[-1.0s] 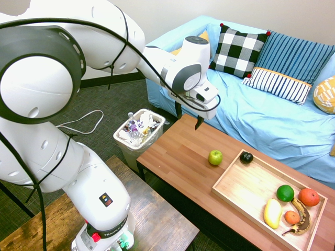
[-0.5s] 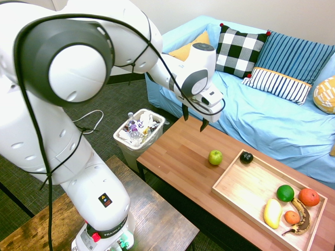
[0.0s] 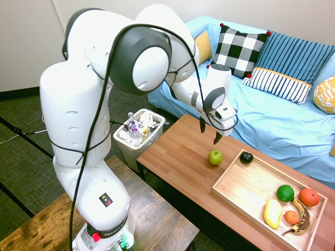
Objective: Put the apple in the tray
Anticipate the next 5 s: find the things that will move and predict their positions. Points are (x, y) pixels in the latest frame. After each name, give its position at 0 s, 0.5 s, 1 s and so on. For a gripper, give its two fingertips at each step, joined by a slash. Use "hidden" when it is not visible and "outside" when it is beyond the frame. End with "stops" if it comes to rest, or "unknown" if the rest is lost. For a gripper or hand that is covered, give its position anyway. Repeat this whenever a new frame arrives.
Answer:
green apple: (215, 157) (215, 157) (215, 157) (215, 157) (216, 157) (225, 154) (248, 162) (252, 171) (256, 178) (254, 179) (252, 179)
gripper: (197, 134)/(187, 125) (203, 144)/(194, 134) (205, 150)/(197, 141) (206, 154)/(198, 145) (205, 155)/(197, 145) (213, 147)/(206, 139) (235, 160)/(228, 149) (242, 172)/(235, 161) (242, 174)/(235, 163) stops

